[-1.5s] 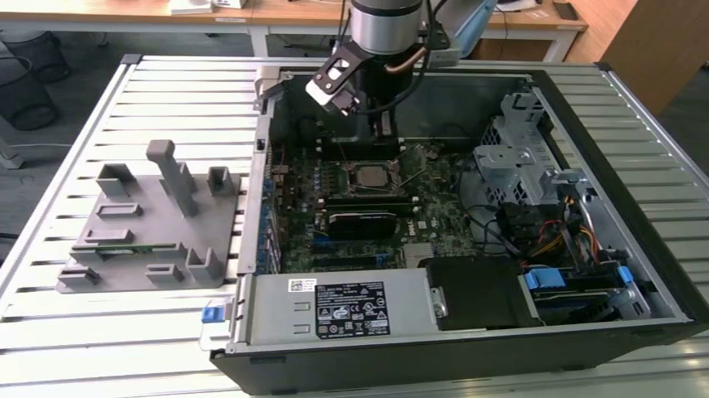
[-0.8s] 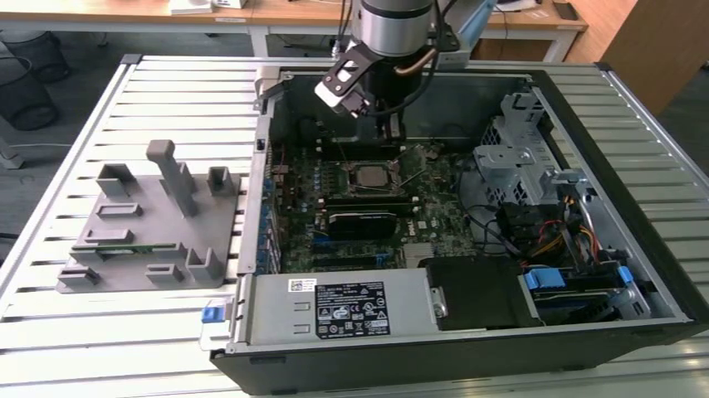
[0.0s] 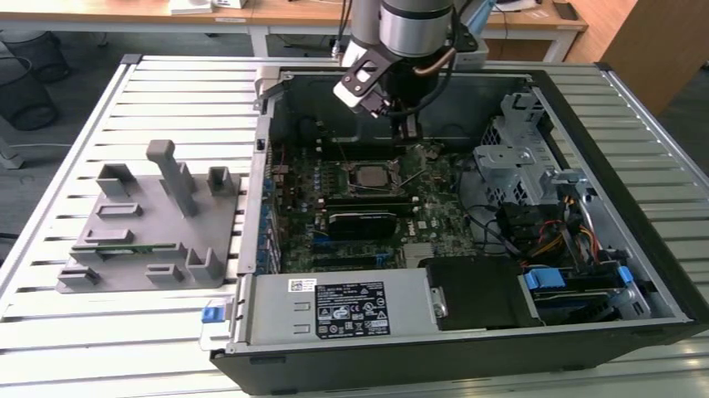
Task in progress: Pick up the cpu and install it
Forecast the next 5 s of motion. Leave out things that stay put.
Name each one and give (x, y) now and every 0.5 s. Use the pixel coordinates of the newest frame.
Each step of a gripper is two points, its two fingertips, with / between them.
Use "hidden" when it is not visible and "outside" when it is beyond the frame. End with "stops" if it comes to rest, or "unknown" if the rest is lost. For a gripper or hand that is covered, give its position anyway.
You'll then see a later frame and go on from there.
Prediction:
gripper: (397, 157)/(397, 156) (405, 157)/(405, 156) (410, 157)/(410, 156) (413, 157)/(413, 156) (417, 157)/(416, 156) (422, 156)/(422, 156) (427, 156)/(427, 155) (427, 155)/(427, 155) (431, 155)/(431, 154) stops

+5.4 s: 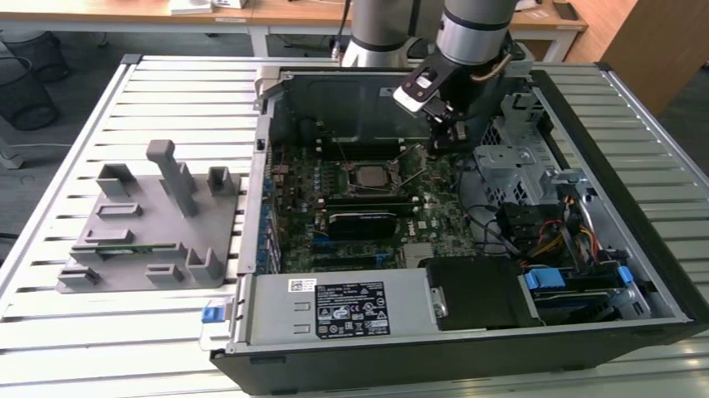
metal CPU socket retention plate: (410, 166) (410, 166) (409, 166) (407, 165) (405, 164) (403, 163) (400, 163) (398, 163) (395, 163) (392, 163) (388, 164)
gripper: (433, 158)/(433, 157) (432, 161)/(432, 160) (431, 161)/(431, 161) (427, 160)/(427, 159) (421, 159)/(421, 158) (416, 159)/(416, 158) (413, 159)/(413, 159) (409, 160)/(409, 159) (405, 161)/(405, 160) (402, 163)/(402, 162) (395, 165)/(395, 164)

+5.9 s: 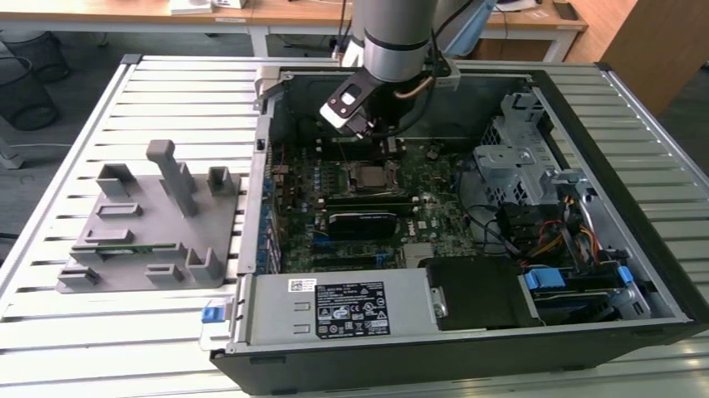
gripper: (377, 168)/(376, 167) (369, 168)/(369, 167) (365, 171)/(365, 171) (363, 174)/(362, 173) (361, 178)/(360, 177) (360, 180)/(360, 179) (363, 180)/(362, 179) (364, 179)/(364, 178) (365, 174)/(365, 173) (368, 174)/(368, 173) (372, 174)/(372, 173)

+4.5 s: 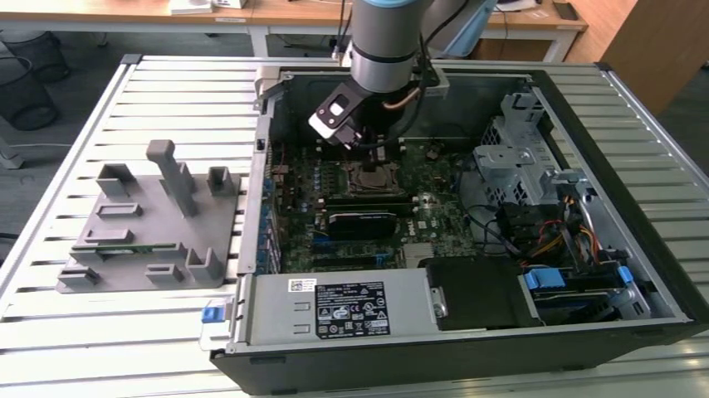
gripper: (368, 174)/(368, 173) (372, 174)/(372, 173) (376, 174)/(376, 173) (378, 174)/(378, 173) (378, 173)/(378, 172) (379, 171)/(379, 170) (380, 166)/(380, 165) (381, 159)/(381, 158) (383, 151)/(383, 150) stops

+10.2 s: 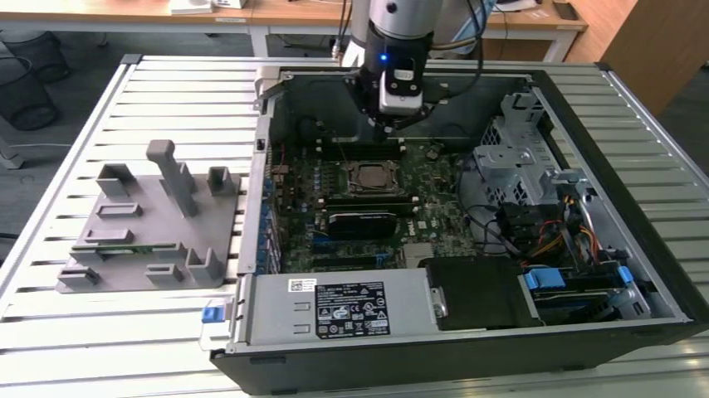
gripper: (379, 144)/(379, 143) (379, 144)/(378, 144) (381, 145)/(380, 144) (381, 145)/(380, 145) (380, 146)/(379, 146) (380, 147)/(379, 147) (379, 147)/(378, 147) (379, 148)/(378, 148) (381, 148)/(380, 148) (374, 148)/(373, 148) (361, 148)/(360, 148)

